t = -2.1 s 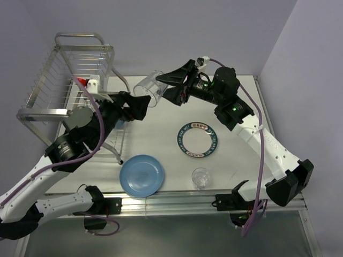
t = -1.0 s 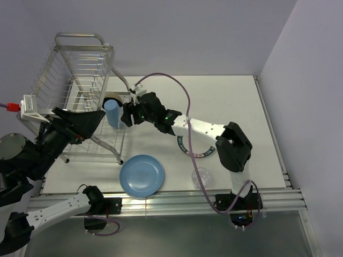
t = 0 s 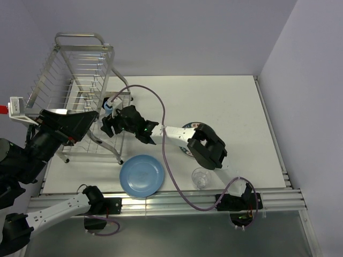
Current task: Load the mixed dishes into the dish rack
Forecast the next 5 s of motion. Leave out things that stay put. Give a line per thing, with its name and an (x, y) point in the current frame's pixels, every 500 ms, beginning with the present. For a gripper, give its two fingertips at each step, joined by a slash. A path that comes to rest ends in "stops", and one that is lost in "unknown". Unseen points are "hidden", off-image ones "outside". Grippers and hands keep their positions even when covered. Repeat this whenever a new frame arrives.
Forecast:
clear drinking glass: (201, 178) (201, 178) (201, 178) (201, 178) (201, 178) (201, 178) (201, 178) (200, 177) (192, 168) (174, 132) (161, 108)
robot's left gripper: (88, 116)/(97, 111) (88, 118)/(96, 113) (87, 117)/(96, 113) (88, 117)/(97, 113) (122, 114)/(136, 109) (166, 150)/(182, 151) (181, 166)/(197, 170) (182, 172)/(194, 177) (187, 172)/(188, 172) (169, 118)/(170, 118) (148, 109)/(149, 109)
robot's right gripper: (101, 128)/(111, 119) (97, 127)/(106, 118) (95, 130)/(105, 120) (101, 135)/(111, 124) (126, 121)/(141, 114) (219, 116)/(236, 123) (229, 120)/(246, 128) (231, 119)/(249, 127) (229, 121)/(247, 128) (200, 113)/(211, 122) (188, 99)/(187, 111)

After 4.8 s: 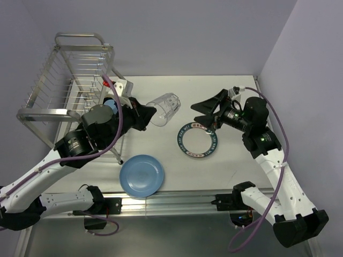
clear drinking glass: (163, 109) (157, 106) (151, 102) (148, 105) (146, 114) (139, 121) hidden hidden hidden hidden hidden
robot's left gripper: (154, 108)/(154, 109) (146, 103)/(146, 103) (143, 101)/(143, 101) (131, 108)/(150, 110) (120, 127)/(135, 125) (134, 133)/(144, 138) (137, 131)/(140, 142) (142, 130)/(147, 141) (138, 130)/(142, 142) (138, 131)/(143, 143) (141, 132)/(147, 144)
robot's right gripper: (192, 106)/(194, 118) (173, 93)/(172, 107) (158, 87)/(156, 101) (154, 89)/(153, 100) (153, 97)/(160, 101) (136, 125)/(147, 121) (118, 124)/(129, 117) (106, 120)/(116, 112) (102, 129)/(111, 120) (103, 132)/(115, 121) (112, 134)/(125, 124)

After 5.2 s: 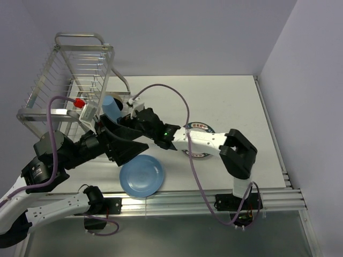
blue plate: (141, 176) (141, 176) (141, 176) (136, 177) (143, 158) (144, 105) (114, 65) (88, 59) (58, 75) (54, 83) (52, 87)
robot's left gripper: (142, 133)/(148, 144) (144, 136)/(151, 146) (144, 130)/(151, 141) (144, 101)/(158, 114) (85, 76)/(97, 87) (57, 52)/(83, 56) (9, 57)/(32, 59) outside/(25, 61) outside/(6, 63) outside outside
robot's right gripper: (116, 130)/(131, 122) (149, 158)/(164, 155) (151, 171)/(165, 167) (156, 169)/(156, 169) (164, 155)/(164, 155) (169, 98)/(169, 98) (148, 51)/(148, 51) (115, 53)/(115, 53) (83, 63)/(83, 63) (78, 70)/(78, 70) (74, 75)/(74, 75)

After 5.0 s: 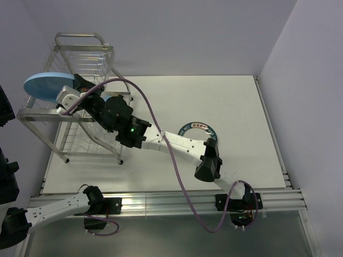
blue plate: (52, 88) (50, 87) (52, 86) (51, 86) (52, 85) (55, 85) (56, 85) (56, 85) (57, 85) (58, 86) (59, 88)
robot's left gripper: outside outside outside outside outside outside outside outside outside outside/(1, 62) (22, 60)/(46, 60)
robot's right gripper: (74, 75)/(74, 75) (74, 74)/(74, 74) (78, 73)/(78, 73) (77, 74)/(77, 74) (78, 74)/(78, 74) (82, 76)/(82, 76) (83, 78)/(83, 78) (82, 79)/(85, 77) (77, 82)/(90, 74) (78, 86)/(93, 75) (76, 87)/(93, 73)

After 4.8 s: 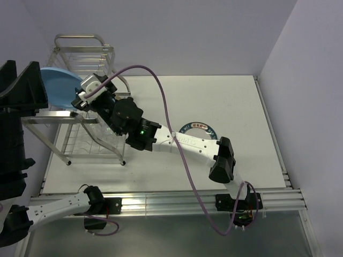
white plate with green lettered rim: (197, 140) (197, 140) (197, 140) (197, 140) (197, 140) (197, 140) (198, 139) (202, 134) (200, 126) (183, 123) (169, 117)
robot's left gripper: (13, 60)/(35, 60) (65, 63)/(89, 66) (160, 91)/(179, 99) (171, 135)/(187, 139) (172, 149)/(187, 145) (179, 151)/(188, 142) (183, 149)/(187, 144) (181, 147)/(181, 147) (177, 124)/(177, 124) (162, 129)/(162, 129) (140, 120)/(150, 124)
robot's right gripper: (76, 87)/(93, 73) (128, 96)/(148, 87) (226, 107)/(241, 114) (222, 129)/(236, 134) (228, 130)/(241, 136) (230, 131)/(243, 136) (232, 131)/(244, 136) (223, 131)/(238, 136) (215, 130)/(230, 131) (199, 131)/(209, 126) (189, 120)/(189, 120)

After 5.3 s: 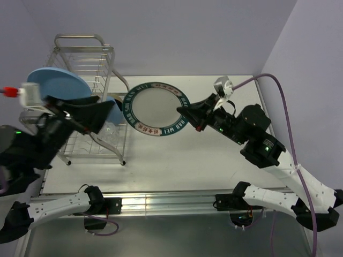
white plate with green lettered rim: (156, 109) (101, 83) (70, 89) (60, 88) (55, 93) (52, 97) (49, 98) (48, 98) (47, 98) (46, 100) (46, 101)
robot's left gripper: (99, 96)/(113, 100) (26, 69)/(39, 65) (10, 77)/(20, 71) (8, 77)/(17, 71) outside/(2, 72) outside outside outside outside outside outside
robot's right gripper: (178, 107)/(178, 107) (127, 77)/(127, 77) (94, 80)/(94, 80) (83, 79)/(83, 79) (79, 85)/(79, 85) (75, 90)/(75, 90) (71, 91)/(71, 91) (71, 91)/(71, 91) (70, 90)/(70, 90) (70, 95)/(70, 95) (72, 97)/(72, 97)

